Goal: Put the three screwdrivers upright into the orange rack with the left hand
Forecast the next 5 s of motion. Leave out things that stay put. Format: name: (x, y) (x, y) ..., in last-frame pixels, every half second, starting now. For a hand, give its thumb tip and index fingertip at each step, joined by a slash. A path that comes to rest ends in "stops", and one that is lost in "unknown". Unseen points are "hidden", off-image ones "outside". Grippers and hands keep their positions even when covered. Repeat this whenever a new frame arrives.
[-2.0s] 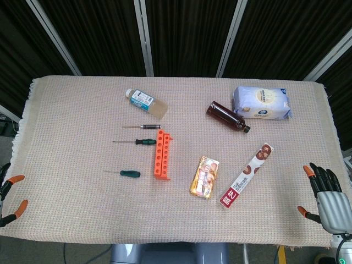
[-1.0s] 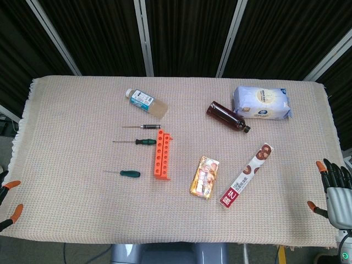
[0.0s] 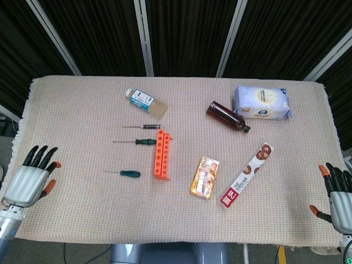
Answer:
short green-handled screwdriver: (124, 173) (124, 173) (124, 173) (124, 173) (124, 173) (124, 173) (123, 172) (125, 164) (146, 160) (153, 158) (152, 158)
left hand: (54, 180)/(60, 166) (100, 167)/(108, 155) (124, 172)/(130, 161) (132, 176)/(139, 165) (136, 177)/(142, 167) (136, 178)/(141, 168) (135, 177)/(138, 168) (134, 168)/(135, 158) (147, 161)/(148, 151) (153, 157)/(154, 147) (153, 157)/(154, 147)
right hand: (310, 206)/(320, 166) (312, 208)/(323, 168) (314, 209)/(325, 169) (316, 210)/(328, 170) (319, 212)/(332, 172) (320, 213)/(333, 173) (319, 213)/(332, 173) (318, 212)/(330, 172) (318, 212)/(331, 173) stops

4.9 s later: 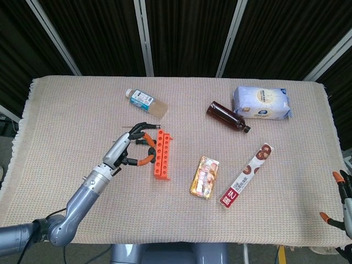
short green-handled screwdriver: (152, 157) (153, 158) (155, 160) (157, 163) (157, 166) stops
left hand: (153, 156)/(154, 146) (155, 159)/(156, 150) (157, 161)/(158, 152) (158, 165)/(159, 156) (159, 170)/(160, 160) (160, 171)/(161, 162) (159, 170)/(160, 143) (145, 159)/(147, 142) (124, 146)/(128, 139) (122, 143)/(127, 131) (138, 145)/(144, 134)

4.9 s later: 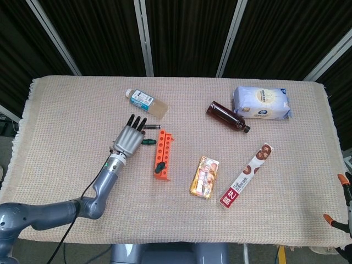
long green-and-black screwdriver: (137, 142) (137, 142) (137, 142) (137, 143) (132, 142) (129, 140) (129, 140) (131, 138) (136, 137) (148, 141) (156, 146)
left hand: (138, 145)/(144, 134) (141, 147)/(147, 134) (144, 149)/(150, 136) (149, 148)/(153, 138) (144, 148)/(148, 138) (143, 147)/(147, 138) (140, 147)/(144, 138) (138, 142)/(139, 133) (136, 138)/(137, 130) (144, 141)/(146, 132) (152, 145)/(155, 136)
right hand: (324, 215)/(338, 175) (327, 216)/(342, 176) (330, 218)/(345, 178) (332, 218)/(347, 179) (332, 218)/(347, 179) (332, 219)/(348, 180) (331, 218)/(346, 180) (329, 217)/(344, 178) (326, 216)/(340, 177) (327, 217)/(342, 178) (329, 218)/(344, 179)

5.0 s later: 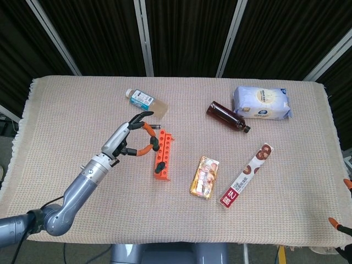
long green-and-black screwdriver: (156, 146) (156, 147) (158, 150) (158, 153) stops
left hand: (152, 145)/(155, 136) (153, 146)/(155, 137) (155, 150)/(157, 141) (157, 154)/(159, 145) (157, 156)/(160, 144) (151, 152)/(153, 128) (135, 139)/(138, 120) (130, 133)/(134, 121) (137, 134)/(141, 120) (142, 135)/(146, 120) (145, 136)/(149, 122)

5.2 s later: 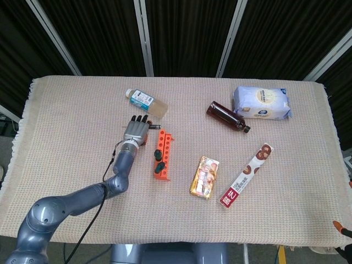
black-and-silver screwdriver: (144, 127) (142, 132) (141, 138) (141, 138) (140, 139) (139, 141) (139, 140) (139, 140) (139, 140) (137, 136) (133, 131)
left hand: (146, 136)/(151, 124) (146, 135)/(149, 125) (145, 136)/(149, 126) (150, 144)/(153, 133) (150, 146)/(152, 136) (149, 147)/(150, 140) (149, 147)/(152, 139) (151, 147)/(154, 139) (150, 146)/(153, 138) (145, 141)/(148, 134) (136, 132)/(138, 125)

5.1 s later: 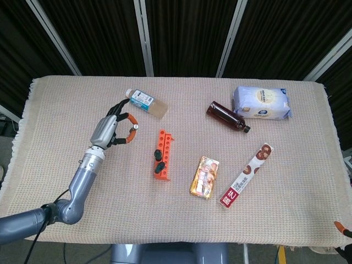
black-and-silver screwdriver: (133, 130) (149, 126) (157, 123) (159, 123) (161, 126) (161, 129) (161, 132) stops
left hand: (135, 131)/(136, 124) (146, 124)/(148, 116) (155, 119)/(157, 112) (158, 119)/(160, 112) (160, 122)/(161, 115) (159, 125)/(161, 118) (160, 129)/(162, 123) (162, 133)/(163, 126) stops

